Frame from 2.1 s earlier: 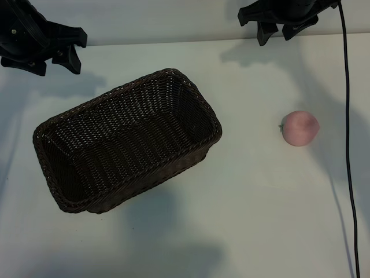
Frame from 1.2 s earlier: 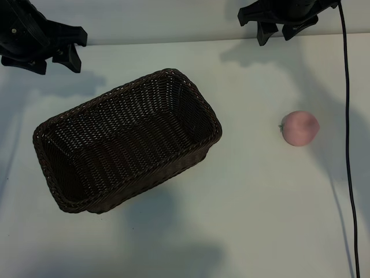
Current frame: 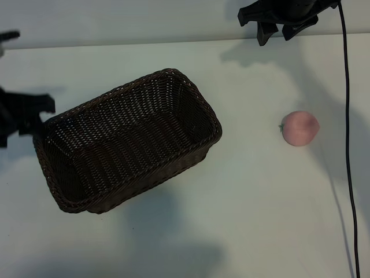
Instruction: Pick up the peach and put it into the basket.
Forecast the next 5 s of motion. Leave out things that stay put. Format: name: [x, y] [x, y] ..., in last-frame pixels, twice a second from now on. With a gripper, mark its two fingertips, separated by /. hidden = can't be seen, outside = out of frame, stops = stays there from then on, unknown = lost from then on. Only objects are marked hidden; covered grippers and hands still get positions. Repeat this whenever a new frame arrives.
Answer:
dark brown wicker basket: [127, 141] [129, 140] [130, 140] [132, 139] [139, 137] [156, 144] [165, 134] [160, 116] [174, 117] [181, 121] [183, 124]
robot's left gripper: [5, 138]/[40, 131] [16, 170]/[48, 157] [42, 166]/[69, 153] [61, 173]/[82, 162] [69, 168]/[78, 164] [89, 164]/[97, 161] [91, 131]/[99, 129] [83, 106]/[91, 105] [108, 114]/[115, 111] [117, 126]/[124, 123] [112, 127]/[131, 121]

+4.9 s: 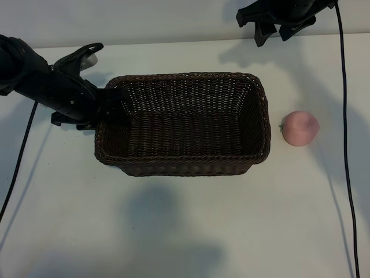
pink peach: [300, 129] [300, 129] [300, 129] [300, 129] [300, 129] [300, 129] [300, 129] [300, 129] [300, 129] [302, 124] [299, 103]
robot's left gripper: [114, 127]/[128, 122] [94, 106]/[120, 99] [36, 88]/[69, 83] [28, 72]/[61, 68] [31, 72]/[63, 67] [51, 77]/[81, 71] stops
robot's right gripper: [259, 41]/[281, 37] [259, 41]/[281, 37] [259, 41]/[281, 37] [260, 36]/[282, 32] [270, 40]/[294, 35] [291, 66]/[312, 61] [312, 109]/[333, 104] [303, 123]/[323, 120] [294, 127]/[313, 125] [304, 126]/[306, 126] [315, 80]/[318, 80]

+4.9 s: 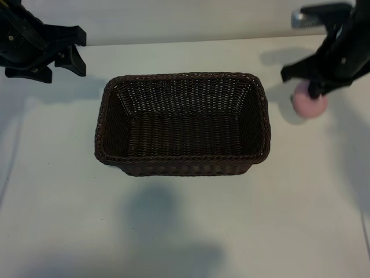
pink peach: [309, 100] [266, 110] [223, 120] [196, 126] [192, 129] stops
robot's right gripper: [313, 94]/[315, 94] [278, 75]/[280, 75] [201, 101]/[203, 100] [193, 119]/[201, 116] [186, 114]/[211, 105] [234, 75]/[259, 69] [286, 61]/[311, 57] [283, 68]/[307, 64] stops

